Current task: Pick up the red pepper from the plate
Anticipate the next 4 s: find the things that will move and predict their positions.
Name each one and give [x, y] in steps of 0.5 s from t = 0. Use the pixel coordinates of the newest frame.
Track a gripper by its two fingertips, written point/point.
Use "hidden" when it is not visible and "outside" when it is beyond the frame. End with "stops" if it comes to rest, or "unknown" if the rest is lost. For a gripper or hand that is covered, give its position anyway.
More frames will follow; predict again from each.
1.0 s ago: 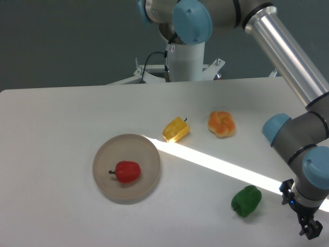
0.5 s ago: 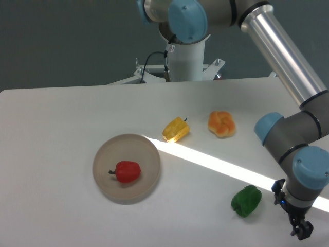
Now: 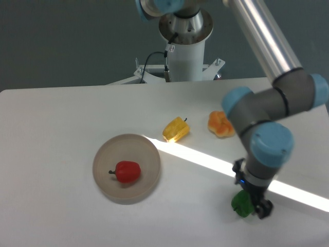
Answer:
robot gripper: [264, 215]/[254, 209] [202, 182]/[195, 177] [152, 176]/[147, 167] [131, 179]/[126, 167] [130, 183]/[126, 169] [131, 186]/[127, 170] stops

